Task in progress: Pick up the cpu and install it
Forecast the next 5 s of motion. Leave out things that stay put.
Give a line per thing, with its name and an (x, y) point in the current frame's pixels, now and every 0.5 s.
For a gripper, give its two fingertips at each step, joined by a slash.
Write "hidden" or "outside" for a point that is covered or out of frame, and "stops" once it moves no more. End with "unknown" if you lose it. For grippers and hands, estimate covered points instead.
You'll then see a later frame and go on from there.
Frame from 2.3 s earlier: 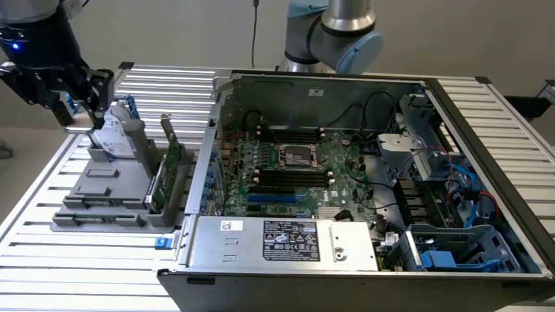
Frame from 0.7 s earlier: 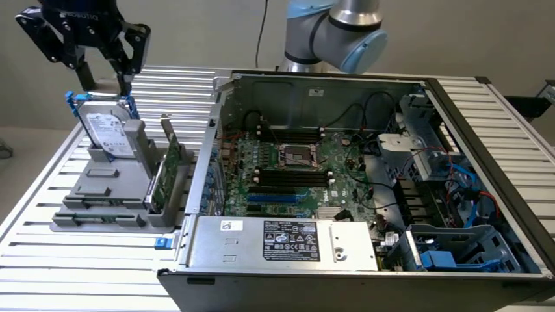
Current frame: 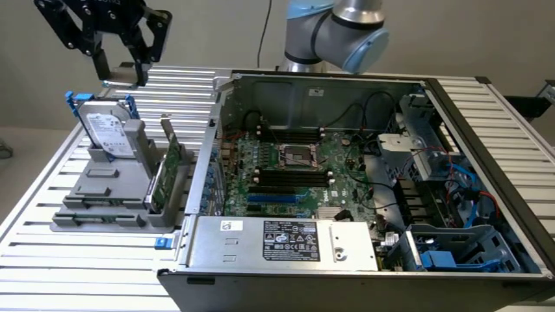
square silver CPU: (122, 77) (136, 72) (151, 67) (166, 65) (182, 62) (199, 61) (216, 61) (233, 62) (251, 65) (268, 68) (284, 71)
gripper: (143, 81)/(109, 76) (157, 75)/(122, 70) (171, 71)/(137, 65) (187, 68)/(152, 62) (202, 65)/(168, 59) (219, 65)/(184, 59) (236, 65)/(201, 59) (253, 66)/(219, 59) (270, 70)/(237, 64) (286, 73)/(254, 67) (300, 75)/(270, 69)

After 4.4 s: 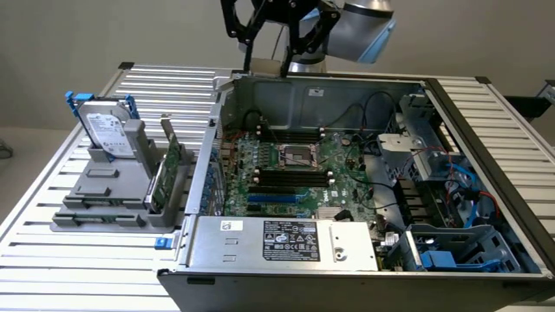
square silver CPU: (265, 68) (281, 70) (291, 69) (293, 68) (294, 68) (297, 68) (298, 72) (301, 76) (304, 81) (306, 85) (307, 89)
gripper: (282, 72)/(251, 67) (298, 74)/(267, 69) (307, 73)/(278, 68) (307, 70)/(279, 65) (308, 70)/(281, 65) (310, 72)/(283, 68) (311, 75)/(284, 71) (314, 79)/(287, 75) (317, 84)/(291, 80) (320, 89)/(294, 85) (321, 93)/(295, 89)

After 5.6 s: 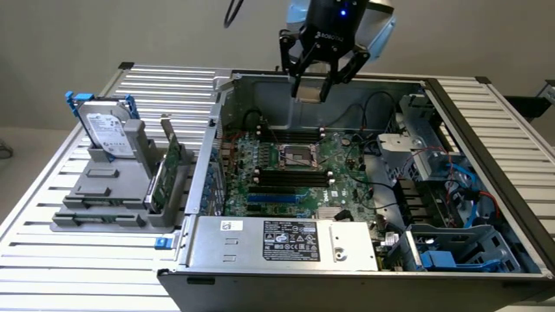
square silver CPU: (309, 94) (308, 96) (308, 99) (308, 102) (307, 104) (307, 106) stops
gripper: (320, 98)/(295, 94) (321, 100)/(296, 96) (318, 102)/(293, 100) (318, 110)/(294, 108) (318, 110)/(294, 108) (318, 110)/(294, 108) (318, 110)/(294, 108) (318, 110)/(295, 108) (318, 111)/(294, 107) stops

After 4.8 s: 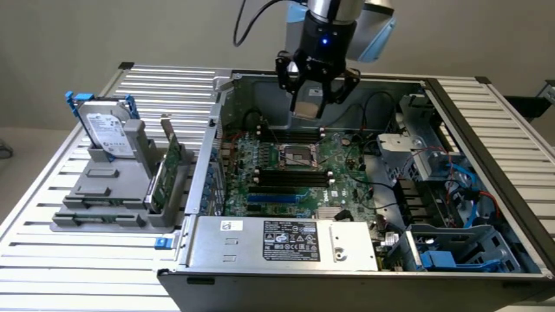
square silver CPU: (306, 110) (306, 111) (305, 112) (305, 114) (304, 115) (304, 116) (304, 117) (304, 119) (304, 121) stops
gripper: (318, 114)/(294, 108) (317, 116)/(295, 109) (317, 118)/(295, 109) (317, 119)/(296, 110) (316, 121)/(296, 110) (316, 122)/(297, 111) (315, 124)/(298, 111) (315, 126)/(299, 112) (314, 127)/(300, 113) stops

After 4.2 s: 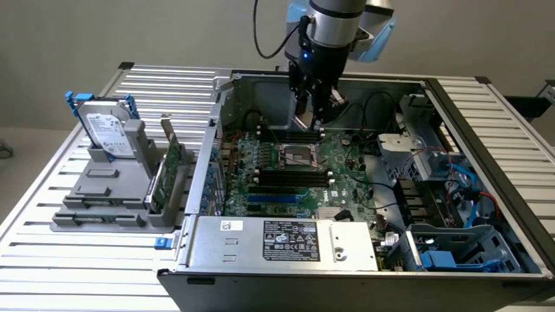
square silver CPU: (304, 121) (305, 123) (305, 124) (305, 125) (305, 127) (305, 130) (304, 132) (302, 135) (301, 138) (299, 141) (298, 143)
gripper: (314, 128)/(301, 113) (314, 129)/(302, 115) (313, 131)/(303, 116) (313, 133)/(305, 117) (312, 135)/(306, 119) (310, 137)/(306, 121) (308, 140)/(304, 124) (304, 143)/(302, 127) (302, 145)/(300, 130) (299, 147)/(298, 132) (297, 149)/(297, 133)

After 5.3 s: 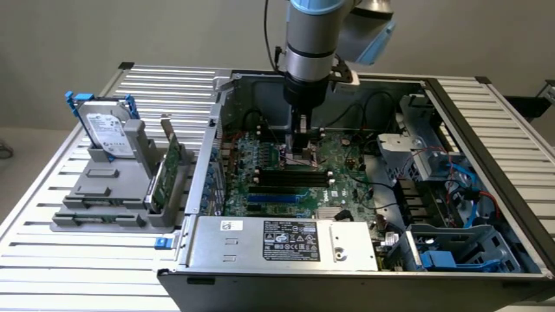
square silver CPU: (297, 144) (297, 146) (297, 148) (297, 150) (297, 152) stops
gripper: (297, 151)/(297, 135) (297, 154)/(297, 138) (297, 155)/(297, 140) (297, 157)/(297, 141) (297, 159)/(297, 143) (297, 160)/(297, 144) stops

